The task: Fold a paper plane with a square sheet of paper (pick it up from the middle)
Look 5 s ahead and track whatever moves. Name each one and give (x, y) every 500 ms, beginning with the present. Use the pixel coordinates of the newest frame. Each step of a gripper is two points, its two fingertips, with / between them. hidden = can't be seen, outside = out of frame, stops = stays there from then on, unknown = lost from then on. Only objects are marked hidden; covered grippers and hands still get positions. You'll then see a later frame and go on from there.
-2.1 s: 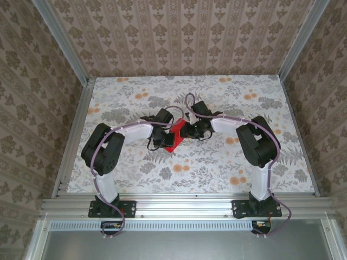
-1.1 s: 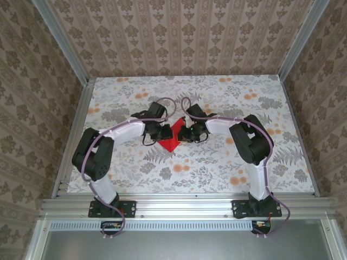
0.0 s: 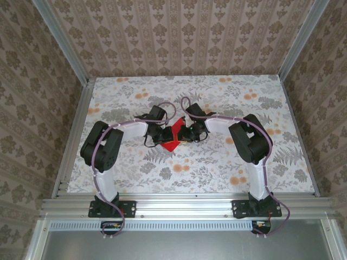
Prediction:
robot's left gripper: (171, 141)/(171, 140) (171, 141)/(171, 141) (171, 141)/(171, 141) (171, 141)/(171, 141) (171, 141)/(171, 141) (171, 141)/(171, 141) (171, 141)/(171, 141) (170, 140)/(171, 140) (170, 138)/(172, 137) (168, 128)/(169, 127) (165, 124)/(167, 123)
robot's right gripper: (179, 140)/(180, 141) (178, 140)/(180, 140) (174, 148)/(175, 148) (172, 147)/(173, 148) (170, 146)/(171, 147) (171, 150)/(172, 150) (169, 149)/(170, 150) (172, 151)/(172, 152) (172, 151)/(173, 151) (173, 151)/(173, 151) (177, 156)/(177, 156)

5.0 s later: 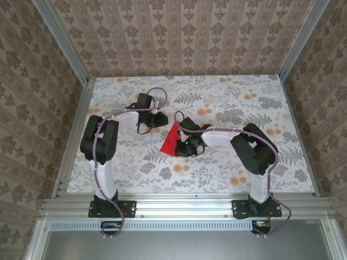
red paper sheet: (175, 139) (178, 142) (179, 144) (180, 144) stops
robot's left gripper: (165, 124)/(167, 123) (158, 130)/(162, 129) (172, 139)/(173, 139) (175, 143)/(176, 143) stops
robot's right gripper: (177, 156)/(177, 156) (186, 156)/(188, 156) (181, 148)/(183, 148) (182, 148)/(184, 148) (185, 149)/(187, 149) (184, 147)/(186, 147) (182, 150)/(184, 150) (182, 153)/(183, 153) (179, 152)/(180, 152) (182, 157)/(183, 157) (190, 164)/(191, 164)

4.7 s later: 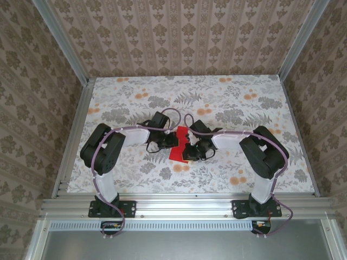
red paper sheet: (183, 144) (182, 144) (181, 144) (181, 144) (181, 143) (175, 137) (172, 133) (171, 133) (170, 133) (171, 135) (174, 137)
robot's left gripper: (177, 145)/(177, 145) (174, 140)/(178, 139) (168, 136)/(174, 134) (171, 146)/(176, 143) (175, 146)/(179, 144) (175, 143)/(175, 143) (150, 125)/(150, 125) (157, 130)/(158, 130) (171, 140)/(173, 141) (179, 124)/(190, 126) (152, 140)/(162, 137)
robot's right gripper: (184, 160)/(185, 161) (192, 152)/(194, 152) (184, 142)/(187, 143) (186, 145)/(188, 145) (185, 144)/(187, 145) (186, 141)/(191, 143) (203, 126)/(216, 132) (213, 128)/(226, 135) (221, 129)/(233, 137) (214, 133)/(226, 141) (178, 145)/(189, 150)

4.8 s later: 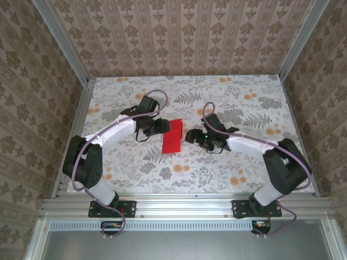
red paper sheet: (172, 136) (175, 138) (178, 140) (178, 142) (177, 144) (176, 144) (176, 142) stops
robot's left gripper: (157, 131)/(168, 129) (151, 138)/(161, 135) (161, 134)/(167, 131) (171, 138)/(174, 137) (167, 141)/(171, 140) stops
robot's right gripper: (188, 139)/(200, 144) (177, 149)/(180, 150) (189, 152)/(189, 152) (188, 155)/(189, 155) (188, 153)/(190, 154) (185, 152)/(185, 152) (175, 147)/(175, 147) stops

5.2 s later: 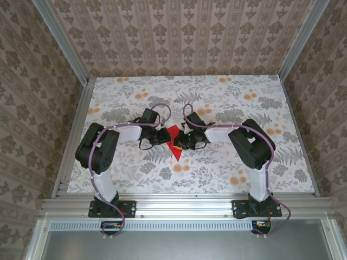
robot's left gripper: (168, 141)/(170, 140) (168, 141)/(170, 141) (168, 140)/(169, 140) (170, 138)/(171, 138) (171, 143)/(171, 143) (171, 147)/(171, 147) stops
robot's right gripper: (173, 146)/(175, 147) (172, 145)/(174, 147) (173, 146)/(174, 147) (174, 147)/(174, 147) (174, 147)/(174, 147) (174, 147)/(174, 147) (174, 147)/(174, 147) (176, 148)/(176, 148) (177, 151)/(178, 151) (177, 157)/(177, 157) (178, 159)/(178, 159)

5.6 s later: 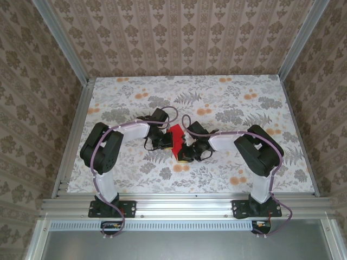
red paper sheet: (176, 140) (176, 140) (179, 138) (182, 137) (183, 136) (184, 136) stops
robot's left gripper: (170, 148)/(170, 148) (170, 147)/(170, 147) (172, 144)/(172, 144) (174, 143)/(176, 142) (178, 151)/(179, 151) (178, 151)/(178, 151) (177, 151)/(177, 151) (176, 150)/(177, 150) (176, 140)/(181, 139) (176, 140)/(178, 140) (175, 141)/(177, 141)
robot's right gripper: (178, 161)/(178, 161) (178, 145)/(178, 145) (182, 146)/(182, 146) (184, 145)/(184, 145) (184, 144)/(184, 144) (181, 146)/(181, 146) (193, 139)/(193, 139) (201, 129)/(203, 130) (198, 135)/(207, 142) (189, 136)/(195, 142) (188, 138)/(190, 140)

